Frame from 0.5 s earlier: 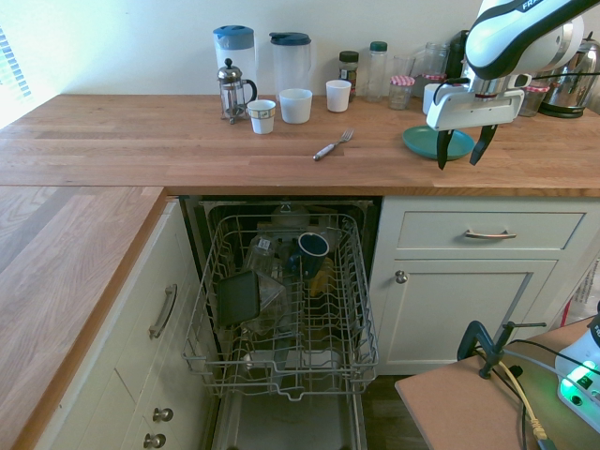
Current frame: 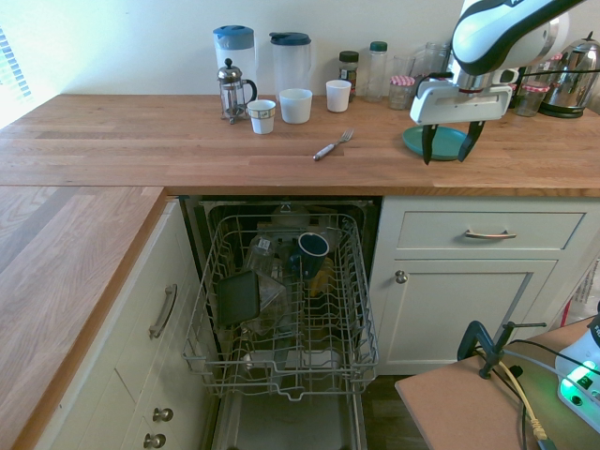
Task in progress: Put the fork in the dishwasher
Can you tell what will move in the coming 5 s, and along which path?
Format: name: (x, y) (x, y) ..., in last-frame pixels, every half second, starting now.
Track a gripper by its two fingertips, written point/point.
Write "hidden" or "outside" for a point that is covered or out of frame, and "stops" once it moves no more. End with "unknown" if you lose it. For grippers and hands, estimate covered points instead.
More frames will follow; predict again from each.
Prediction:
fork with white handle: (334, 144) (334, 144) (334, 144) (334, 144) (334, 144) (334, 144) (334, 144) (334, 144) (334, 144) (334, 143) (332, 127)
robot gripper: (427, 164)/(460, 161) (382, 142)/(416, 143) (338, 120)/(372, 124) (320, 123)/(351, 129) (321, 134)/(349, 142) (323, 139)/(350, 146) (322, 142)/(347, 150) (322, 144)/(344, 151) (327, 146)/(337, 149) (330, 146)/(335, 148) (328, 129)/(334, 131)

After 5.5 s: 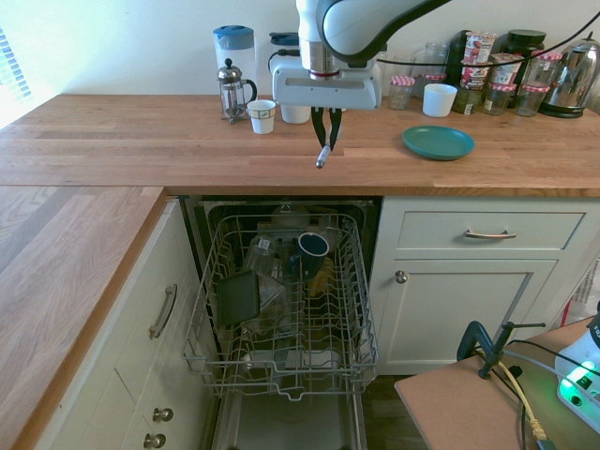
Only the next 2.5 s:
fork with white handle: (328, 146) (329, 180) (329, 215) (321, 275) (324, 306) (324, 312)
robot gripper: (324, 149)/(331, 150) (325, 184)/(332, 184) (325, 218)/(334, 217) (317, 275)/(325, 274) (320, 306)/(328, 305) (321, 312)/(329, 311)

